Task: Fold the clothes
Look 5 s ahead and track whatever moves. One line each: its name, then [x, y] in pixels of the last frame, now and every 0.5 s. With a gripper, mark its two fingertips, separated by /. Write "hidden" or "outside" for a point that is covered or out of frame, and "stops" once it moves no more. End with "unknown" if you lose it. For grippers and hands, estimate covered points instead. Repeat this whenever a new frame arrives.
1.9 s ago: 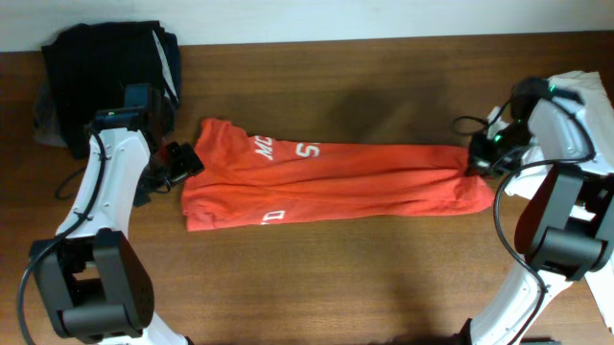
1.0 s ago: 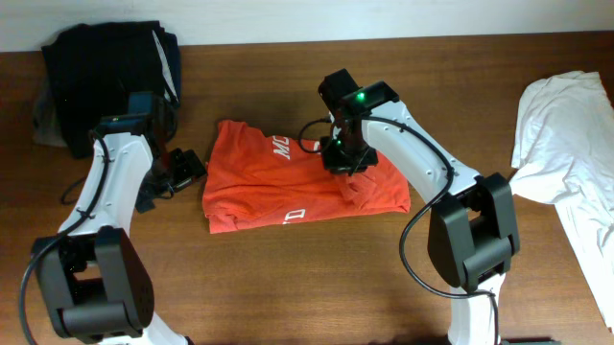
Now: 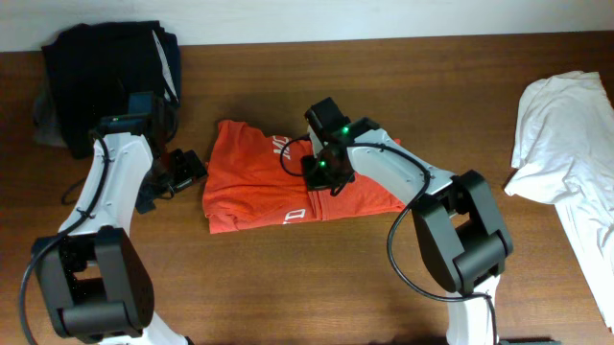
red printed T-shirt: [300, 180] [300, 180] [301, 180] [303, 179] [292, 179] [284, 178] [285, 177] [285, 176] [286, 177] stops
robot's left gripper: [157, 206]/[198, 183] [175, 180]/[215, 163] [196, 188]/[229, 175] [239, 187]/[240, 187] [197, 162]/[197, 162] [296, 172]/[304, 172] [306, 164]/[345, 167] [264, 211]/[307, 208] [327, 208]/[354, 211] [260, 150]/[303, 139] [298, 144]/[322, 135]
robot's right gripper: [313, 184]/[314, 184] [438, 81]/[485, 93] [507, 83]/[553, 106] stops

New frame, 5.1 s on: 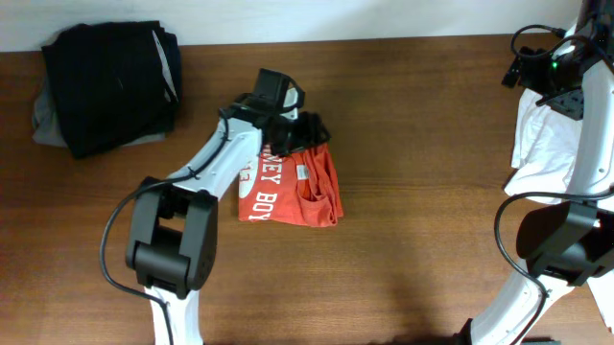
red printed T-shirt: [290, 180] [291, 181] [291, 181] [291, 181] [291, 181] [291, 181] [294, 181] [300, 181] [313, 185] [336, 193] [345, 198]
robot's left gripper: [309, 144]/[333, 136] [364, 164]/[391, 165] [320, 174]/[353, 174] [350, 180]/[350, 180] [301, 161]/[338, 162] [324, 166]/[324, 166] [352, 168]/[352, 168] [352, 176]/[384, 182] [302, 153]/[334, 152] [343, 188]/[371, 190] [362, 151]/[394, 159]

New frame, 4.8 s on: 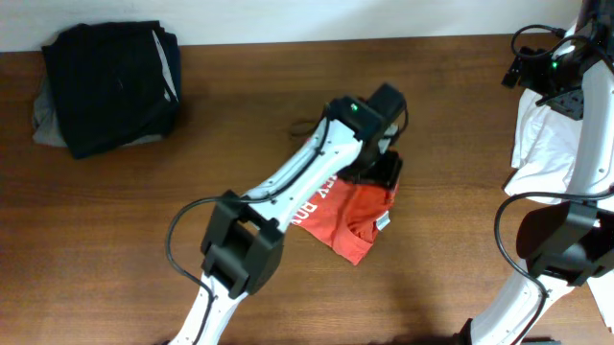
red printed T-shirt: [345, 198] [347, 199] [355, 204] [362, 211] [364, 212] [361, 206] [304, 141] [234, 89] [202, 57] [165, 45] [140, 42]
robot's left gripper: [364, 176]/[395, 183] [359, 172]/[388, 179] [390, 210]/[414, 219] [308, 140]/[357, 149] [299, 169]/[324, 164] [341, 193]/[342, 193] [240, 116]/[242, 116] [198, 74]/[200, 73] [186, 29]/[188, 28] [109, 36]/[111, 34] [100, 32]/[101, 30]

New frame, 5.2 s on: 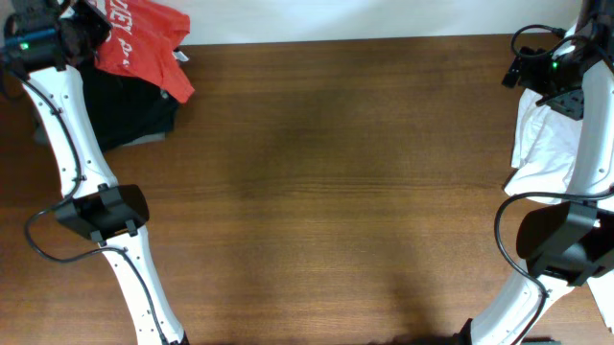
red printed T-shirt: [139, 40] [127, 48] [115, 62] [109, 69] [109, 71] [108, 74] stops
robot's left gripper: [101, 21]/[103, 19] [94, 16]/[96, 14] [64, 87]/[72, 80] [46, 48]/[46, 48] [73, 92]/[78, 88] [106, 26]/[123, 17] [138, 53]/[168, 35] [130, 86]/[170, 64] [180, 181]/[238, 194] [176, 200]/[234, 225] [196, 212]/[246, 239]

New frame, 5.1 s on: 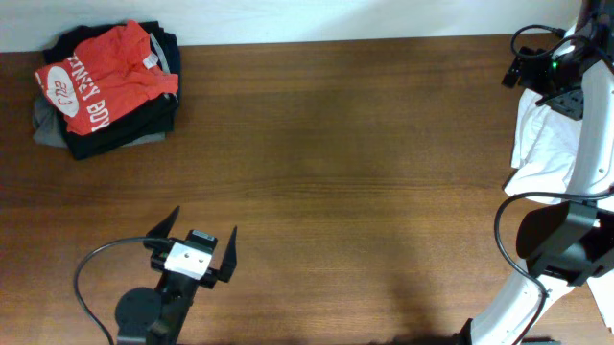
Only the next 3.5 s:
robot's left gripper: [180, 208]/[233, 227] [161, 214]/[214, 223] stops
robot's right gripper: [507, 83]/[553, 106] [507, 83]/[553, 106] [507, 83]/[553, 106] [551, 55]/[612, 83] [612, 216]/outside [465, 223]/[519, 224] [447, 201]/[495, 203] [440, 207]/[486, 209]

